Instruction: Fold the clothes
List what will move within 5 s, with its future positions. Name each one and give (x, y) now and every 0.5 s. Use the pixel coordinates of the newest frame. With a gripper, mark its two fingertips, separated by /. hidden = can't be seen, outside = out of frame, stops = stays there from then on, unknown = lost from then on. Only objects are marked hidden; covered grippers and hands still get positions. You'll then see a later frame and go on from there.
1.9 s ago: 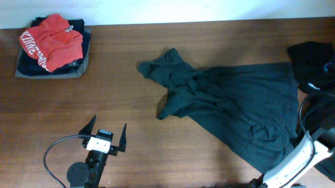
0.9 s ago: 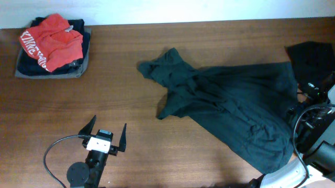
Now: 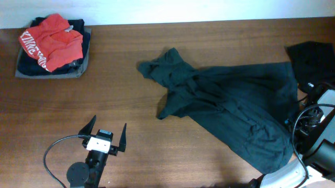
robot's left gripper: (95, 117)/(123, 123) (95, 117)/(123, 123) (95, 117)/(123, 123) (95, 117)/(123, 123) (95, 117)/(123, 123) (95, 117)/(123, 123) (95, 117)/(123, 123) (94, 117)/(122, 123) (92, 113)/(121, 120) (95, 102)/(127, 116) (125, 69)/(143, 91)
robot's right gripper: (293, 133)/(309, 145) (301, 141)/(308, 147) (318, 143)/(319, 143) outside outside (289, 78)/(306, 95) (241, 67)/(262, 74) (233, 70)/(253, 76) (234, 75)/(256, 82) stops

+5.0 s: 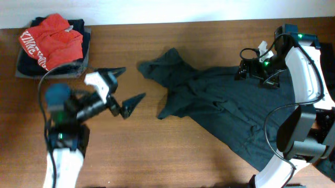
dark green T-shirt: (237, 103) (237, 103) (237, 103) (237, 103) (237, 103) (237, 103) (237, 103) (229, 102) (210, 98) (196, 97) (194, 96)
robot's left gripper: (125, 69)/(143, 91) (151, 86)/(166, 96) (148, 95)/(169, 108) (150, 98)/(171, 111) (153, 103)/(172, 117) (152, 103)/(171, 115) (161, 109)/(162, 111) (162, 88)/(162, 88) (134, 47)/(134, 47) (126, 51)/(126, 51) (109, 52)/(109, 52)
robot's right gripper: (235, 77)/(256, 85) (235, 77)/(257, 84) (235, 76)/(257, 83) (235, 77)/(256, 84) (235, 77)/(256, 84) (235, 77)/(256, 84) (235, 77)/(257, 84) (235, 77)/(256, 84) (230, 80)/(252, 88) (203, 93)/(225, 97) (201, 101)/(228, 105)

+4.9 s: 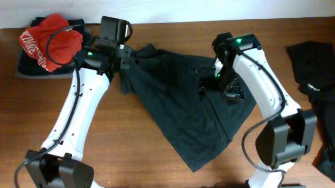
dark green T-shirt: (195, 97) (192, 96) (192, 96) (192, 96) (192, 96) (192, 96) (192, 96) (192, 96) (192, 96) (191, 94) (191, 88)
robot's left gripper: (112, 53)/(112, 53) (102, 52)/(102, 52) (103, 52)/(103, 52) (104, 52)/(104, 52) (104, 52)/(104, 52) (104, 52)/(104, 52) (104, 49)/(104, 49) (106, 48)/(106, 48) (106, 49)/(106, 49) (107, 48)/(107, 48) (122, 43)/(122, 43)
robot's right gripper: (200, 99)/(226, 103) (193, 122)/(223, 127) (194, 124)/(219, 139) (189, 142)/(211, 159) (178, 158)/(200, 173) (179, 162)/(201, 176) (186, 161)/(210, 169) (183, 157)/(207, 162) (188, 160)/(204, 163) (198, 164)/(198, 164) (214, 124)/(214, 124)

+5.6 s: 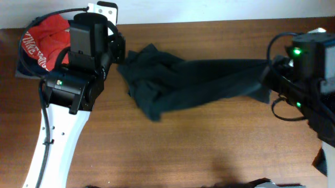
dark green T-shirt: (189, 80) (198, 92) (196, 92) (196, 92) (196, 92) (196, 92) (196, 92) (198, 91) (200, 89) (202, 88) (206, 85)
robot's left gripper: (104, 34)/(109, 34) (123, 71)/(146, 74) (139, 94)/(158, 95) (152, 104)/(170, 103) (150, 110)/(166, 110) (149, 112)/(164, 112) (151, 106)/(167, 107) (151, 110)/(165, 112) (156, 113)/(156, 113) (157, 78)/(157, 78) (128, 39)/(128, 39)
robot's right gripper: (273, 66)/(273, 66) (273, 69)/(273, 69) (273, 68)/(273, 68) (272, 67)/(272, 68) (273, 69)/(273, 69) (273, 69)/(273, 69) (273, 69)/(273, 69) (273, 69)/(273, 69) (273, 69)/(273, 69) (278, 67)/(279, 67) (303, 61)/(303, 61)

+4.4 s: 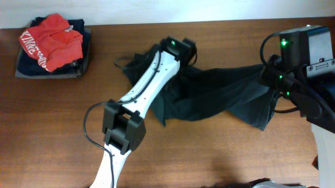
dark green T-shirt: (201, 88) (205, 86) (209, 83) (208, 88) (194, 69) (175, 34) (183, 44) (186, 66) stops
robot's left gripper: (156, 90)/(156, 90) (133, 45)/(133, 45) (99, 26)/(99, 26) (90, 28)/(90, 28) (77, 8)/(77, 8) outside (65, 15)/(67, 15) (102, 53)/(121, 49) (113, 67)/(140, 66) (116, 71)/(142, 69) (116, 69)/(142, 67)
robot's right gripper: (275, 68)/(275, 68) (303, 64)/(303, 64) (313, 53)/(313, 54) (314, 54)/(314, 55) (307, 20)/(307, 20) outside (295, 31)/(298, 33) (282, 47)/(294, 54) (275, 53)/(287, 60) (245, 91)/(245, 91) (230, 108)/(231, 108)

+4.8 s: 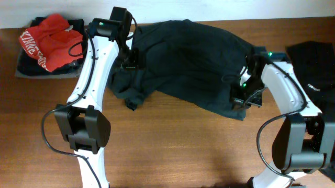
dark green T-shirt: (187, 66) (187, 66) (187, 66) (188, 68) (189, 70) (189, 72) (189, 72) (189, 72) (189, 72) (189, 72) (191, 74)
robot's right gripper: (232, 107)/(232, 107) (231, 108)/(232, 108) (231, 110)/(232, 110) (240, 114)/(241, 114) (262, 123)/(262, 123) (284, 131)/(284, 131) (275, 111)/(275, 111) (252, 112)/(252, 112) (248, 112)/(249, 112) (248, 113)/(248, 113) (254, 120)/(254, 120)

